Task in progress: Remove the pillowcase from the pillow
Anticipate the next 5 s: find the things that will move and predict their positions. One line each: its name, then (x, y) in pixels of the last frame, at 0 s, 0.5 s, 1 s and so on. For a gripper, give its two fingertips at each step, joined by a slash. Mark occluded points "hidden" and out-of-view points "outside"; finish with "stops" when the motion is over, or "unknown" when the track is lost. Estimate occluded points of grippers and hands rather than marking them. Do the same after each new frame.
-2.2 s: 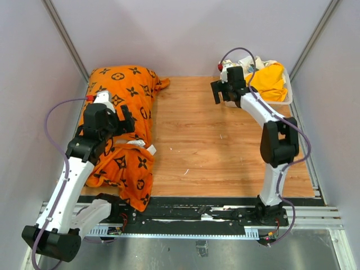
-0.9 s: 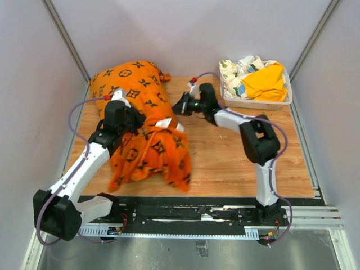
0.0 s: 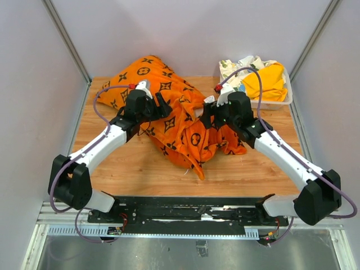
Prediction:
orange patterned pillowcase: (170, 114) (170, 114) (169, 115) (169, 117) (169, 117) (169, 117) (169, 117) (166, 116) (163, 117) stops
white pillow: (168, 110) (168, 110) (169, 111) (169, 113) (169, 113) (169, 113) (169, 112) (168, 112) (164, 113) (162, 112) (161, 112)
robot's left gripper: (159, 112)/(171, 109) (154, 117)/(165, 112) (148, 114)/(158, 109) (166, 97)/(181, 103) (197, 120)/(209, 127) (179, 114)/(193, 113) (183, 120)/(197, 120) (188, 122)/(188, 122) (184, 120)/(184, 120) (172, 110)/(172, 110) (169, 106)/(169, 106)
robot's right gripper: (201, 118)/(215, 112) (204, 122)/(206, 122) (219, 155)/(219, 155) (214, 133)/(235, 130) (234, 145)/(256, 146) (233, 148)/(254, 150) (226, 150)/(246, 150) (215, 149)/(235, 145) (197, 153)/(213, 148) (216, 159)/(218, 159) (193, 156)/(210, 148)

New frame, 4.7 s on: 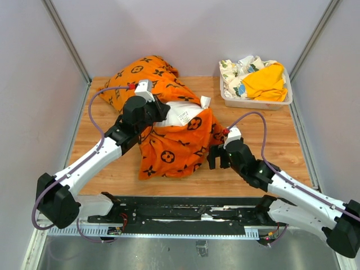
robot's left gripper: (169, 106)/(169, 106) (168, 107)/(168, 107) (162, 107)/(162, 107) (168, 104)/(168, 104) (173, 108)/(173, 108) (172, 111)/(172, 111) (172, 104)/(172, 104) (166, 100)/(167, 100) (171, 92)/(171, 92) (175, 96)/(175, 96) (177, 103)/(177, 102)
robot's right gripper: (208, 157)/(227, 152) (193, 150)/(196, 148) (220, 150)/(222, 150) (194, 146)/(210, 132) (167, 140)/(176, 126) (165, 149)/(168, 143) (169, 172)/(169, 172) (164, 186)/(168, 175) (167, 165)/(178, 144) (190, 127)/(209, 120) (188, 123)/(201, 129)

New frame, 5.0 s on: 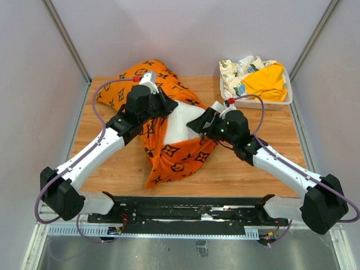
orange patterned pillowcase: (163, 120) (163, 118) (170, 116) (176, 116) (177, 116) (177, 113) (187, 111) (189, 116) (191, 116) (188, 112) (189, 110)
white pillow: (165, 113) (167, 111) (174, 110) (181, 110) (181, 110) (181, 106) (190, 102) (193, 107) (195, 107) (193, 104) (194, 101)
robot's left gripper: (178, 103)/(178, 103) (176, 113)/(185, 114) (180, 121)/(191, 132) (183, 149)/(194, 156) (193, 169)/(193, 169) (188, 178)/(188, 178) (186, 175)/(188, 175) (175, 150)/(188, 162) (194, 164)/(202, 171) (194, 171)/(194, 171) (194, 169)/(194, 169)
robot's right gripper: (188, 123)/(201, 130) (188, 120)/(189, 120) (216, 110)/(216, 111) (222, 112)/(223, 113) (221, 111)/(222, 112) (211, 95)/(211, 96) (218, 76)/(218, 77) (231, 91)/(232, 91) (233, 92)/(234, 93) (227, 90)/(228, 90) (226, 77)/(227, 77)

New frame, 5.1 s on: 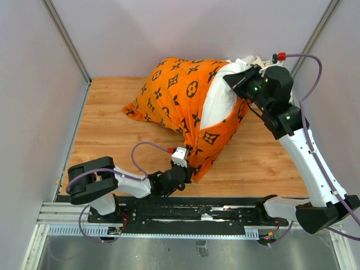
orange patterned pillowcase: (189, 110) (195, 111) (197, 113) (198, 116) (198, 117) (196, 117) (193, 117) (192, 117) (190, 116) (186, 114) (182, 112)
white pillow: (194, 101) (200, 101) (202, 105) (204, 108) (204, 109) (202, 109) (199, 109) (198, 109) (196, 107) (193, 105) (190, 103)
robot's left gripper: (193, 169)/(193, 169) (189, 168)/(189, 168) (190, 145)/(201, 161) (205, 152)/(205, 177) (213, 123)/(225, 142) (223, 112)/(237, 128) (221, 120)/(238, 134) (214, 122)/(233, 134) (220, 122)/(226, 125) (210, 117)/(210, 117) (203, 115)/(204, 115)
robot's right gripper: (227, 75)/(227, 76) (233, 76)/(234, 77) (235, 93)/(236, 93) (238, 96)/(239, 97) (235, 99)/(236, 99) (231, 100)/(232, 100) (229, 105)/(230, 105) (228, 105)/(228, 106) (227, 105)/(228, 105) (230, 102)/(251, 104) (210, 122)/(228, 120)

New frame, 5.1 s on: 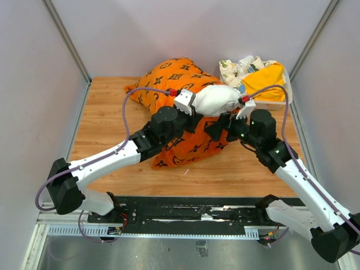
white pillow: (189, 103) (188, 102) (187, 101) (186, 100) (185, 101) (184, 101) (184, 102) (183, 102) (184, 103) (183, 101) (183, 96)
robot's left gripper: (201, 113)/(202, 114) (198, 108)/(198, 108) (192, 106)/(193, 106) (178, 92)/(179, 92) (182, 98)/(183, 98) (185, 108)/(186, 109) (185, 103)/(197, 114) (182, 99)/(183, 99) (187, 101)/(192, 104) (184, 95)/(184, 95) (179, 81)/(179, 81)
robot's right gripper: (205, 129)/(221, 126) (197, 130)/(197, 130) (207, 143)/(207, 142) (201, 156)/(216, 154) (204, 126)/(220, 121) (194, 108)/(209, 103) (193, 105)/(208, 102) (196, 105)/(210, 101) (196, 106)/(211, 102) (193, 115)/(209, 110) (196, 150)/(201, 149)

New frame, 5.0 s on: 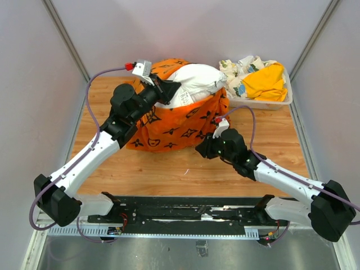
orange patterned pillowcase: (175, 109) (176, 109) (177, 108) (178, 109) (170, 107) (169, 107) (171, 109) (174, 110) (182, 109) (187, 110) (185, 112)
white pillow: (183, 96) (183, 95) (184, 95) (181, 94) (174, 93) (174, 95) (175, 99) (180, 100) (193, 94) (200, 95) (199, 99)
robot's left gripper: (179, 82)/(179, 82) (180, 79)/(180, 79) (184, 79)/(184, 79) (166, 77)/(166, 77) (157, 72)/(157, 72) (167, 82)/(167, 82) (171, 87)/(171, 87) (160, 81)/(160, 81) (196, 70)/(196, 70) (216, 78)/(217, 78) (218, 82)/(218, 82)
robot's right gripper: (196, 147)/(199, 147) (183, 143)/(198, 135) (159, 135)/(167, 130) (196, 151)/(196, 151) (198, 163)/(214, 159) (206, 115)/(225, 111) (211, 120)/(211, 120) (217, 121)/(224, 124) (223, 115)/(240, 106) (206, 125)/(219, 109) (198, 120)/(209, 106)

